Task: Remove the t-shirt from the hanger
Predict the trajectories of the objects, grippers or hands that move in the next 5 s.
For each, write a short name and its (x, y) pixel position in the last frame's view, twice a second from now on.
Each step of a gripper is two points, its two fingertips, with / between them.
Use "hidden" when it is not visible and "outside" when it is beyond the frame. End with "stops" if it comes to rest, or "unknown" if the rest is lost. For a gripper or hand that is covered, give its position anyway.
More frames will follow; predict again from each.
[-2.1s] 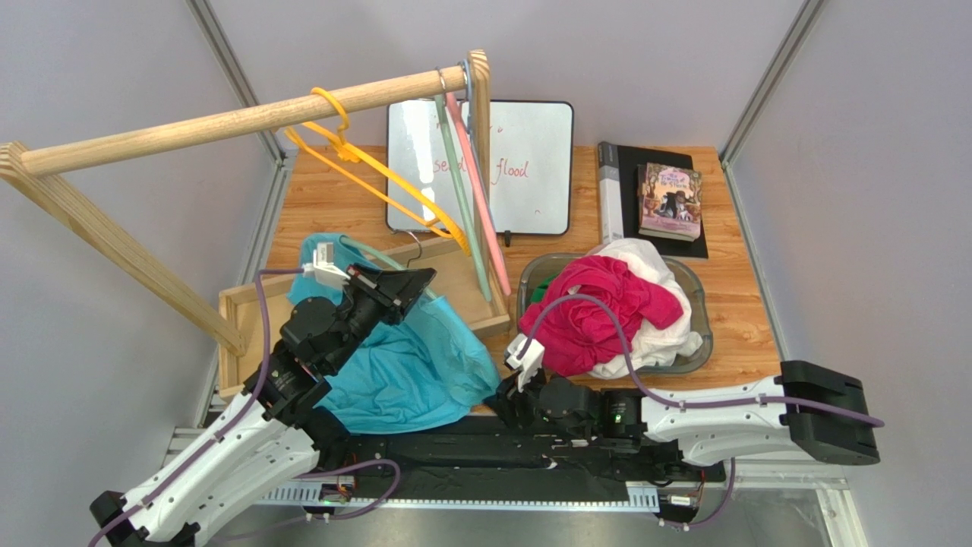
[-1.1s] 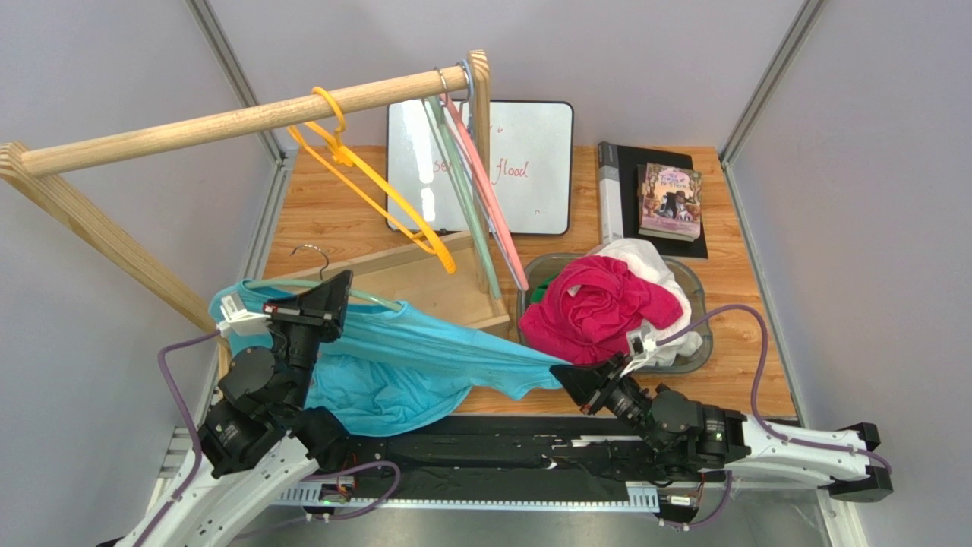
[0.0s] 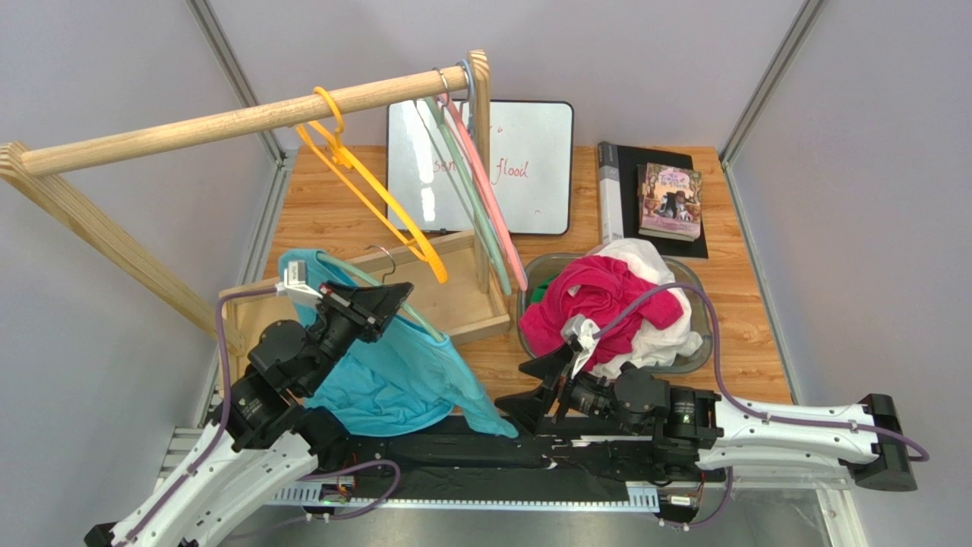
green notched hanger: (374, 302) (372, 313) (368, 307) (383, 310) (396, 310) (399, 311) (396, 308) (396, 307) (400, 309) (408, 329) (438, 338)
robot's left gripper: (407, 283)/(407, 283) (407, 297)/(407, 297) (402, 291)/(402, 291) (424, 305)/(424, 305) (439, 315)/(439, 315) (440, 317)/(440, 317) (437, 310)/(437, 310) (440, 314)/(440, 314) (443, 319)/(443, 319) (448, 339)/(448, 339) (468, 354)/(468, 354)
robot's right gripper: (495, 402)/(518, 369) (478, 435)/(497, 404) (487, 425)/(487, 425) (484, 423)/(508, 388) (452, 404)/(468, 382) (448, 381)/(459, 369) (448, 367)/(450, 364) (443, 357)/(444, 356) (431, 340)/(439, 333) (464, 347)/(491, 324) (488, 329)/(516, 313)

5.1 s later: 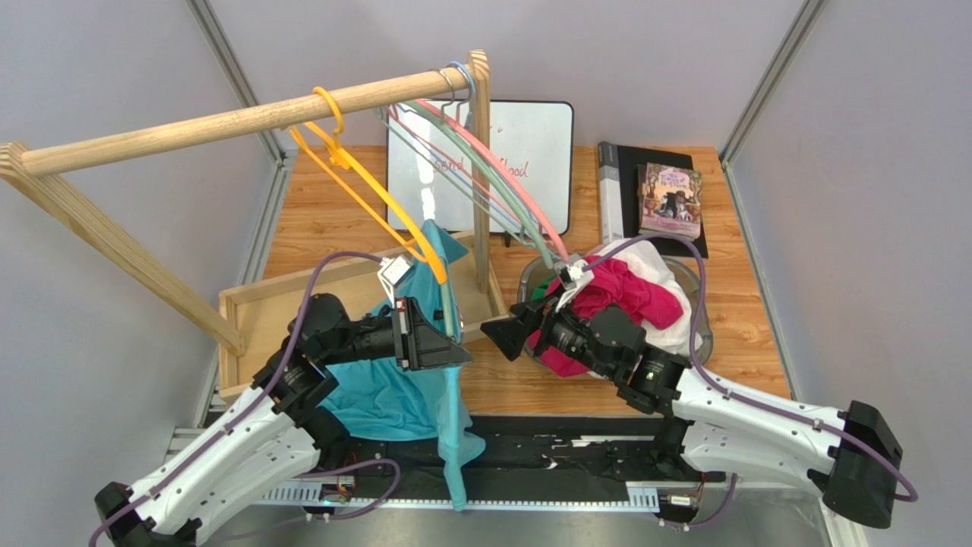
turquoise t-shirt: (409, 374) (410, 374) (411, 377) (413, 380) (412, 381) (411, 383) (410, 384) (404, 381) (409, 376) (432, 368) (503, 346)
green notched hanger: (447, 339) (444, 350) (449, 356) (451, 364) (442, 361) (432, 356) (437, 346) (409, 304) (387, 300) (353, 304) (345, 311)
pink hanger: (484, 176) (478, 180) (477, 179) (473, 166) (442, 220) (406, 297) (395, 310) (395, 310) (395, 307) (400, 305) (422, 292)
pale green hanger: (472, 184) (456, 186) (452, 186) (453, 180) (419, 232) (382, 300) (369, 304) (372, 304) (374, 304) (379, 304) (403, 302)
orange hanger: (364, 193) (371, 190) (373, 189) (366, 191) (342, 196) (300, 204) (289, 188) (300, 195) (290, 194) (279, 193) (316, 201)
blue wire hanger: (477, 176) (471, 177) (469, 176) (468, 165) (450, 156) (431, 151) (469, 190) (445, 166) (454, 184) (468, 177) (460, 182)
robot's left gripper: (471, 356)/(471, 356) (461, 378)/(461, 378) (466, 386)/(466, 386) (462, 399)/(462, 399) (452, 403)/(452, 403) (444, 405)/(444, 405) (456, 387)/(456, 387) (445, 322)/(445, 322) (436, 292)/(436, 292) (380, 274)/(380, 274) (367, 278)/(367, 278)
robot's right gripper: (482, 325)/(509, 308) (454, 305)/(474, 282) (458, 286)/(459, 284) (484, 258)/(484, 258) (466, 252)/(466, 252) (473, 267)/(473, 267) (485, 295)/(491, 295) (481, 396)/(503, 368) (460, 434)/(474, 409) (534, 378)/(534, 378) (645, 288)/(645, 288)

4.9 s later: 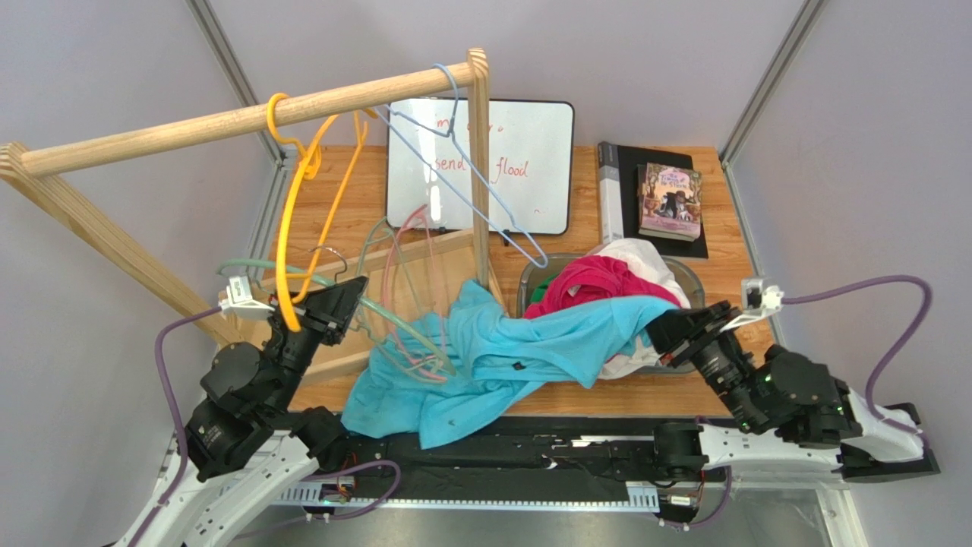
turquoise t-shirt: (494, 352) (549, 315) (645, 206) (638, 288) (602, 312) (611, 314) (613, 309) stops
green notched hanger: (343, 310) (357, 316) (348, 326) (346, 333) (334, 344) (328, 353) (356, 328) (360, 327) (367, 327) (406, 285) (422, 211)
pink hanger: (418, 295) (442, 280) stops
pale green hanger: (398, 304) (428, 290) stops
orange hanger: (313, 202) (331, 198) (330, 193) (325, 206) (324, 214) (322, 220) (341, 204) (338, 202) (326, 202) (310, 205) (310, 198)
blue wire hanger: (460, 181) (460, 188) (439, 188) (444, 186) (453, 191) (462, 200) (452, 179) (461, 187) (457, 178) stops
robot's left gripper: (364, 277)/(364, 277) (395, 290)/(395, 290) (384, 299)/(384, 299) (379, 306)/(379, 306) (370, 321)/(370, 321) (363, 330)/(363, 330) (400, 304)/(400, 304) (402, 303)/(402, 303) (391, 302)/(391, 302) (377, 336)/(379, 333) (363, 363)/(369, 358)
robot's right gripper: (638, 304)/(638, 304) (645, 176)/(645, 176) (783, 31)/(783, 31) (658, 162)/(658, 162) (600, 250)/(606, 251) (583, 294)/(629, 289) (521, 348)/(558, 318) (433, 414)/(455, 375) (427, 386)/(427, 386) (453, 353)/(453, 353) (454, 294)/(454, 294)

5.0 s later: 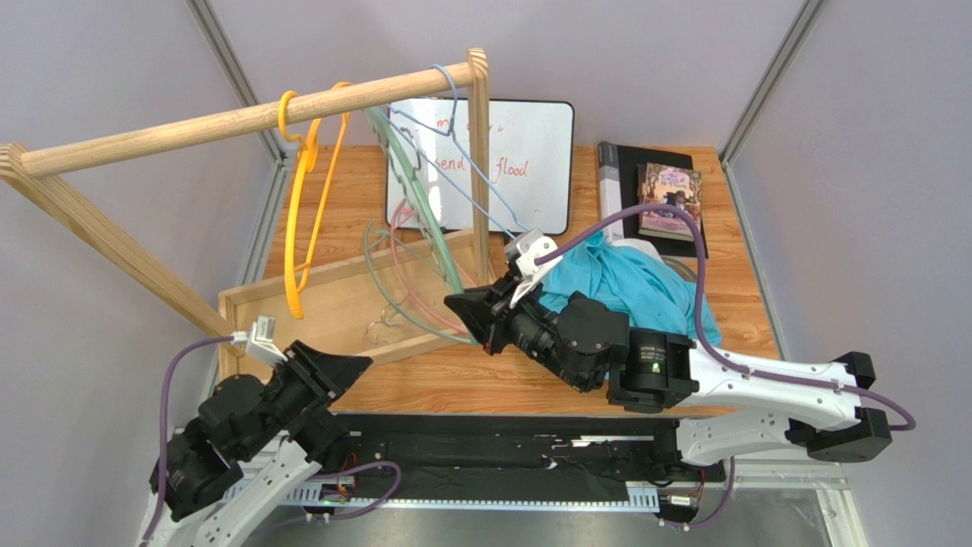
green notched hanger: (422, 213) (419, 169) (433, 188) (441, 179) (439, 182) (443, 187) (439, 192) (432, 195) (423, 198) stops
pink hanger: (442, 280) (442, 280) (442, 280) (442, 280) (442, 280) (442, 280) (445, 285) (455, 293) (459, 296) (462, 299) (468, 304)
pale green hanger: (428, 290) (428, 290) (428, 290) (428, 290) (428, 290) (429, 290) (436, 291) (451, 296) (455, 300) (459, 302) (466, 305)
orange hanger: (310, 198) (317, 206) (324, 202) (336, 202) stops
robot's left gripper: (363, 363)/(369, 358) (366, 372)/(373, 367) (345, 375)/(352, 369) (345, 373)/(351, 367) (350, 371)/(356, 366) (342, 371)/(348, 367) (340, 372)/(347, 367) (358, 360)/(368, 360) (367, 360)/(377, 361) (367, 364)/(377, 364) (361, 367)/(369, 367)
robot's right gripper: (454, 294)/(454, 294) (443, 240)/(443, 240) (444, 268)/(484, 247) (496, 369)/(528, 337) (460, 376)/(480, 340) (454, 347)/(461, 334) (456, 338)/(456, 338) (473, 346)/(473, 346) (463, 367)/(478, 340) (459, 371)/(476, 340) (478, 348)/(479, 346)

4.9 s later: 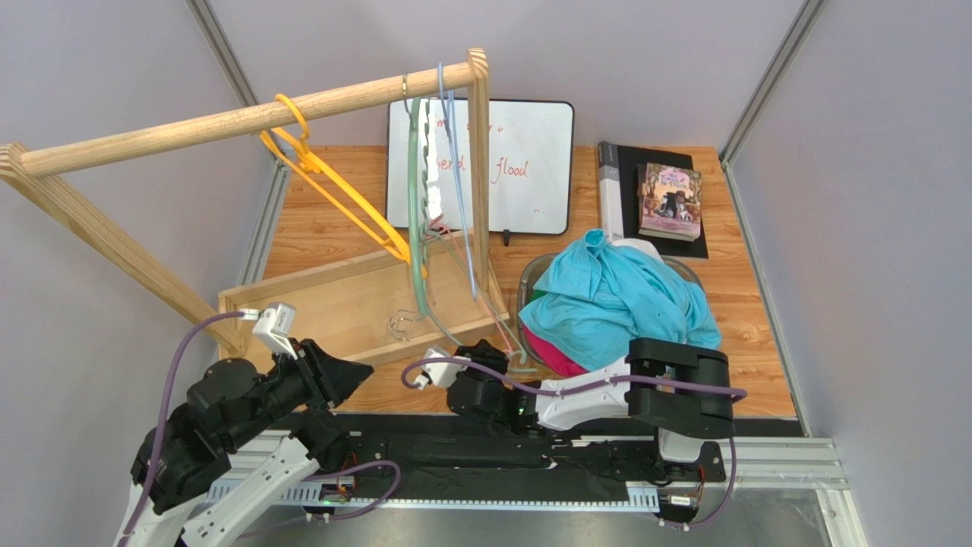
green notched hanger: (419, 199) (424, 198) (426, 196) (429, 196) (431, 196) (431, 196) (431, 196) (431, 196) (437, 193) (440, 189) (441, 185)
pink hanger: (466, 302) (475, 308) (480, 345) (494, 365) (511, 370) (518, 375) (521, 379) (520, 380) stops
pale green hanger: (463, 304) (474, 308) (481, 344) (503, 361) (523, 366) (530, 372) (533, 376) (530, 377) (524, 375) stops
robot's left gripper: (362, 366)/(371, 367) (358, 366)/(367, 367) (343, 361)/(354, 364) (386, 355)/(399, 361) (426, 345)/(436, 353) (438, 327)/(445, 344) (452, 333)/(455, 344) (462, 345)/(464, 354) (463, 341)/(466, 350) (449, 312)/(463, 347) (444, 293)/(468, 327)
robot's right gripper: (476, 350)/(482, 341) (482, 342)/(484, 340) (497, 384)/(498, 381) (529, 386)/(530, 384) (542, 392)/(543, 390) (552, 395)/(553, 394) (554, 400)/(555, 398) (550, 397)/(550, 396) (541, 388)/(542, 387) stops

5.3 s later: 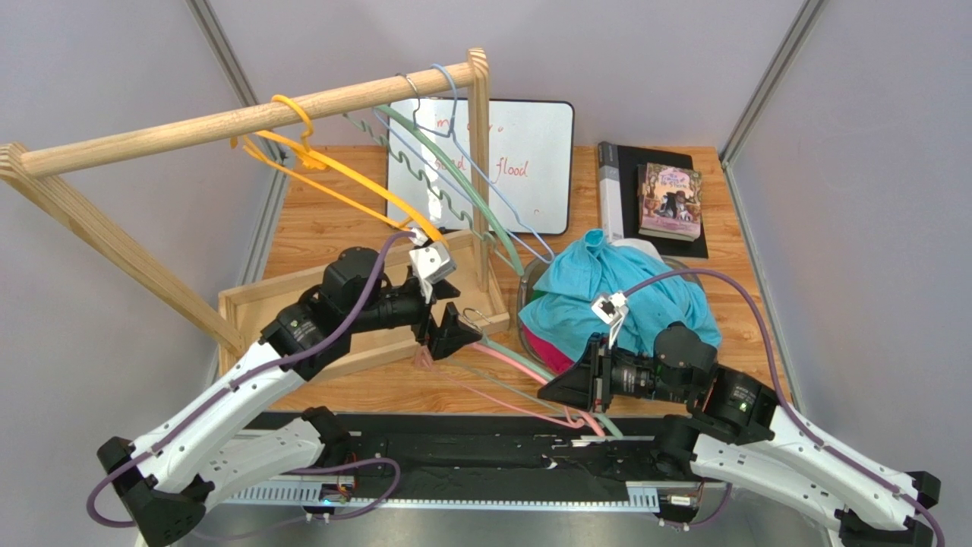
turquoise t-shirt: (615, 305) (615, 305) (615, 302) (608, 294) stops
pink hanger: (512, 380) (464, 433) (454, 395) (439, 355) (427, 366) (424, 370) (424, 364) (426, 379) (434, 369) stops
pale green hanger: (522, 377) (518, 387) (466, 372) (438, 341) (421, 352) (414, 358) (410, 356) (407, 382) (407, 375) stops
orange hanger: (337, 187) (337, 187) (344, 187) (347, 186) (346, 193) (338, 200) (325, 205) (311, 205) (309, 199) stops
robot's left gripper: (459, 298)/(479, 335) (475, 328)/(475, 328) (457, 329)/(457, 329) (426, 271)/(426, 271) (388, 290)/(388, 290) (358, 294)/(358, 294) (362, 294)/(362, 294) (353, 311)/(384, 291) (328, 335)/(350, 316) (392, 352)/(401, 342) (411, 348)/(412, 347)
robot's right gripper: (540, 393)/(540, 392) (539, 395)/(539, 393) (533, 360)/(549, 350) (533, 339)/(562, 324) (491, 370)/(515, 346) (398, 423)/(423, 380) (382, 422)/(398, 398) (420, 409)/(421, 408) (432, 397)/(433, 396) stops

